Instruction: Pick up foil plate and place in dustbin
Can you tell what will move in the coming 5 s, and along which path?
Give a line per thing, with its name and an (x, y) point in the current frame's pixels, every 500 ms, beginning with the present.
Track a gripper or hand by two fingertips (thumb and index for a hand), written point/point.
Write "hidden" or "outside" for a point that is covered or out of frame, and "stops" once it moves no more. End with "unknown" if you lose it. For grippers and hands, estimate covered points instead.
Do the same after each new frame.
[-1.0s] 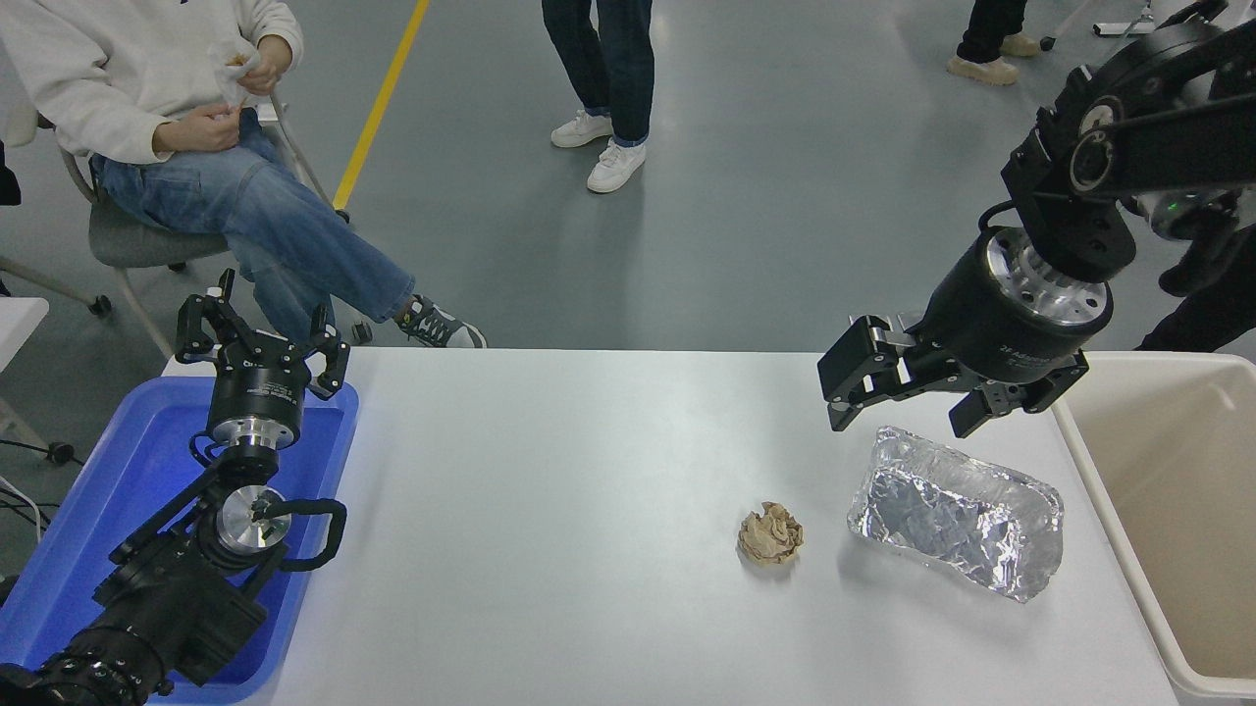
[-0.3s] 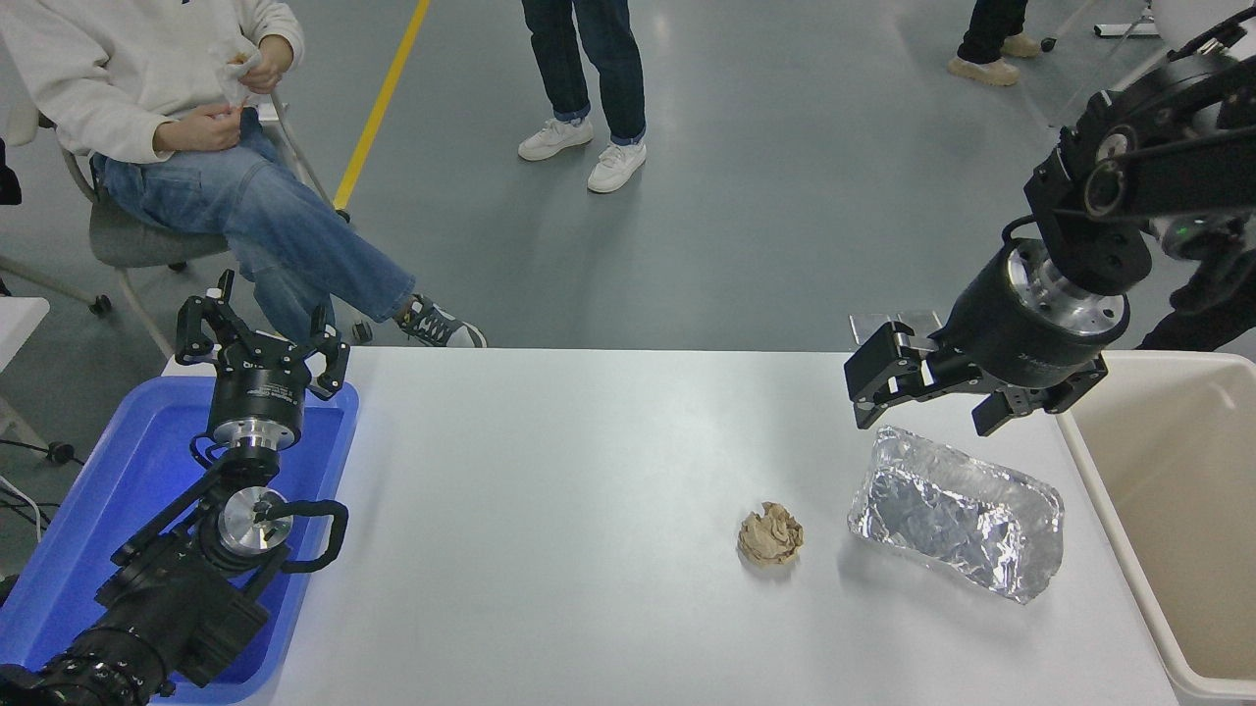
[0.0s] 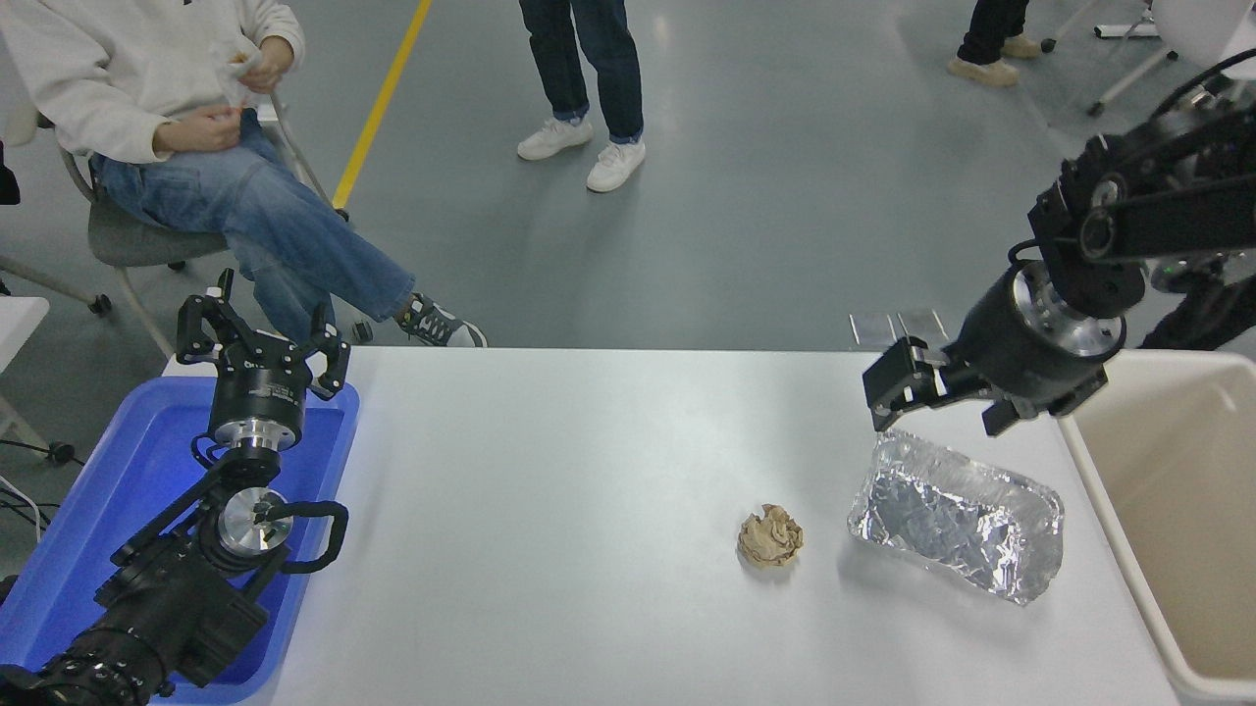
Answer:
silver foil plate: (956, 512) (956, 512) (956, 512) (956, 512) (956, 512) (948, 506) (1007, 381) (1099, 225) (1144, 204) (1241, 273) (1223, 404)
human hand on the left: (232, 110)/(239, 124) (232, 110)/(239, 122) (232, 108)/(239, 122) (232, 108)/(239, 122) (232, 108)/(239, 122) (232, 108)/(239, 122) (228, 106)/(238, 120) (176, 159)/(184, 175) (140, 263)/(147, 281) (117, 300)/(122, 322) (137, 287)/(136, 311)
human hand on the right: (247, 67)/(238, 76) (247, 63)/(238, 75) (247, 63)/(238, 75) (247, 63)/(238, 75) (247, 63)/(238, 75) (247, 63)/(238, 75) (253, 63)/(245, 76) (253, 71)/(247, 91) (188, 109)/(185, 135) (146, 147)/(143, 170) (198, 133)/(198, 156)
robot's right gripper: (888, 423)/(991, 426) (1003, 456)/(1098, 462) (1071, 537)/(1165, 556) (1028, 546)/(1103, 568) (1033, 554)/(1033, 554) (1028, 535)/(1028, 535) (1106, 402)/(1106, 402) (1225, 219)/(1225, 219) outside outside outside

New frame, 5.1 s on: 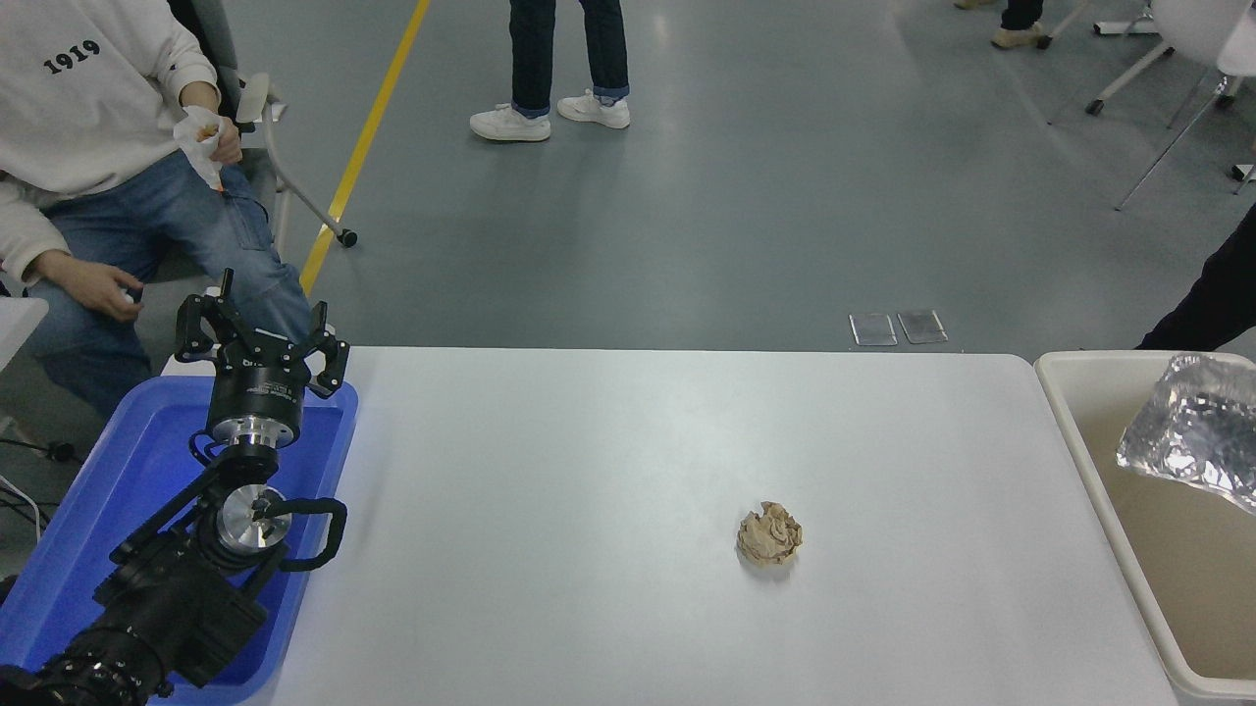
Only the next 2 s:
human hand on the left: (141, 284)/(139, 308) (193, 144)/(194, 161) (246, 67)/(252, 77) (261, 71)/(273, 84) (257, 69)/(269, 78)
human hand on the right: (210, 129)/(212, 153) (273, 123)/(280, 140) (296, 88)/(302, 108) (288, 88)/(286, 110) (283, 88)/(277, 108)
robot's right gripper: outside outside outside (1141, 378)/(1218, 426) (977, 409)/(1068, 419)

